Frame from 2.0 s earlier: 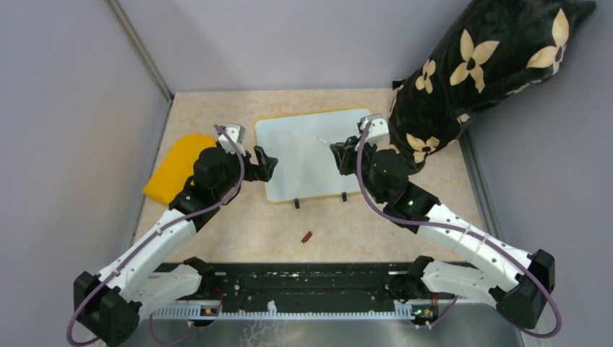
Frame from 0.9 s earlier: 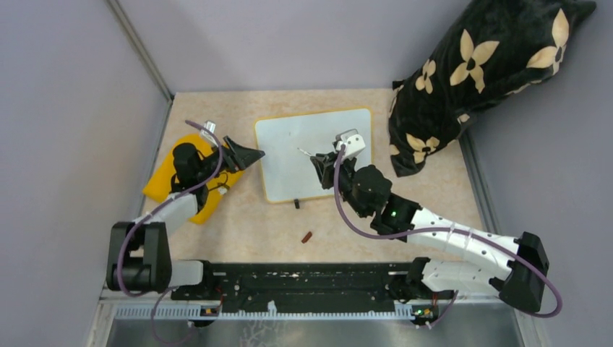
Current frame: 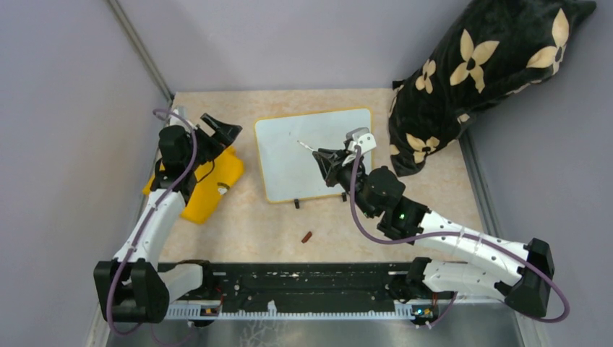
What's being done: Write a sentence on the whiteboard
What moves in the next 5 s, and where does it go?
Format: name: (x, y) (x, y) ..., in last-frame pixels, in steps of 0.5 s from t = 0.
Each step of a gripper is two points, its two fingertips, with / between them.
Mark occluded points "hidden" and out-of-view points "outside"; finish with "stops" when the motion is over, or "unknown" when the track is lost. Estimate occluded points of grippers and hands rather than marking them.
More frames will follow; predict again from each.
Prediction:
white marker pen: (312, 150) (313, 151) (313, 152) (313, 153) (312, 153) (308, 153) (304, 157) (299, 159) stops
robot's left gripper: (223, 141)/(238, 127) (206, 154)/(222, 134) (216, 145)/(240, 137) (226, 143)/(243, 138) (227, 149)/(243, 145) (249, 153)/(261, 154) (261, 159)/(267, 161) (266, 164)/(269, 166) stops
robot's right gripper: (315, 151)/(317, 149) (316, 152)/(318, 150) (316, 152)/(318, 150) (315, 154)/(317, 153) (314, 153)/(316, 152) (311, 153)/(313, 152) (308, 155)/(310, 154) (300, 159)/(303, 158) stops

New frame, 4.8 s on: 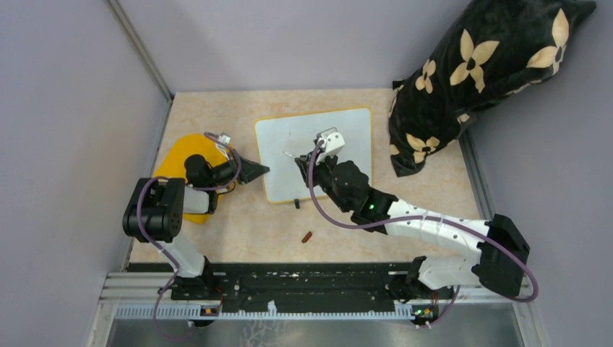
white marker pen: (296, 158) (295, 159) (293, 159) (290, 154) (286, 147) (287, 146) (288, 145) (290, 147) (293, 147) stops
robot's right gripper: (297, 158)/(299, 156) (295, 158)/(298, 157) (296, 158)/(298, 156) (290, 152)/(292, 151) (285, 145)/(287, 144) (286, 143)/(289, 143) (288, 143)/(290, 142) (291, 147)/(293, 146) (295, 145)/(297, 145) stops

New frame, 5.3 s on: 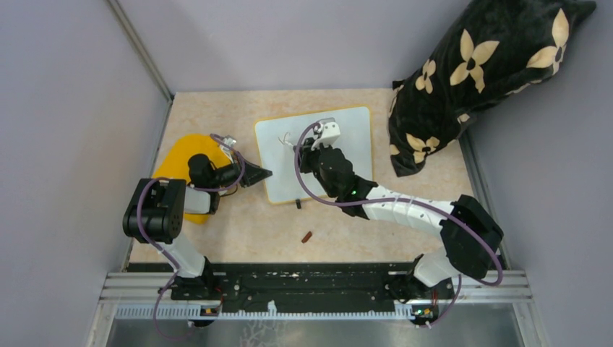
robot's right gripper: (296, 146)/(298, 145) (293, 155)/(295, 154) (291, 161)/(293, 161) (297, 151)/(300, 150) (298, 144)/(300, 143) (298, 145)/(300, 145) (298, 147)/(300, 147) (301, 150)/(303, 149) stops

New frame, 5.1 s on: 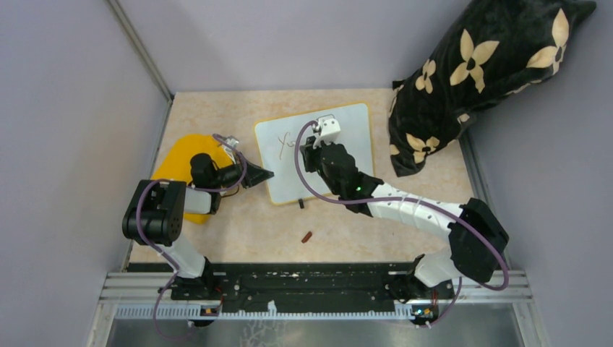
white marker pen: (301, 148) (300, 148) (300, 147) (303, 146) (306, 144) (309, 147) (311, 150) (312, 149) (312, 147) (312, 143) (321, 140)
robot's right gripper: (302, 146)/(304, 145) (299, 147)/(302, 146) (302, 145)/(304, 144) (308, 139)/(310, 139) (308, 142)/(310, 141) (308, 145)/(311, 144) (312, 149)/(314, 149) (314, 148)/(317, 148) (315, 143)/(317, 143) (313, 140)/(315, 139) (330, 132)/(332, 132)

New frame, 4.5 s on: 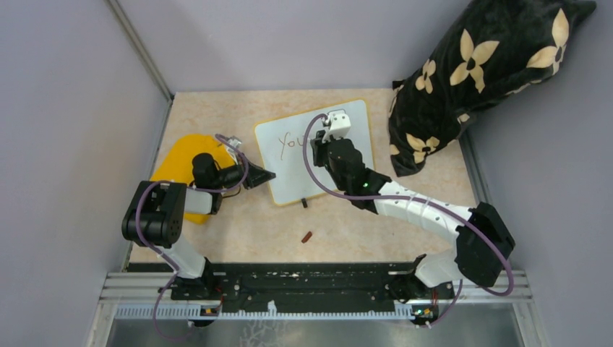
white marker pen: (312, 143) (321, 139) (330, 136) (330, 138) (327, 142) (331, 144) (339, 146) (339, 145) (337, 145) stops
robot's right gripper: (313, 140)/(316, 139) (331, 132)/(333, 131) (333, 133)/(336, 133) (331, 134)/(333, 134) (326, 138)/(329, 137) (330, 146)/(333, 146) (339, 145)/(341, 144) (340, 142)/(342, 142) (339, 142)/(341, 142) (334, 142)/(337, 142) (334, 146)/(337, 145)

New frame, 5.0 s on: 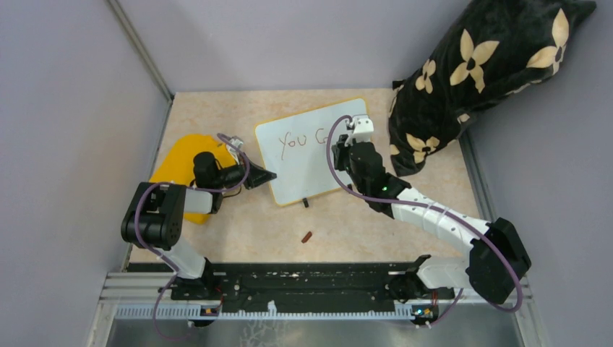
white marker pen: (333, 146) (335, 144) (337, 142) (337, 142) (337, 145) (339, 146) (341, 141) (340, 140) (341, 143) stops

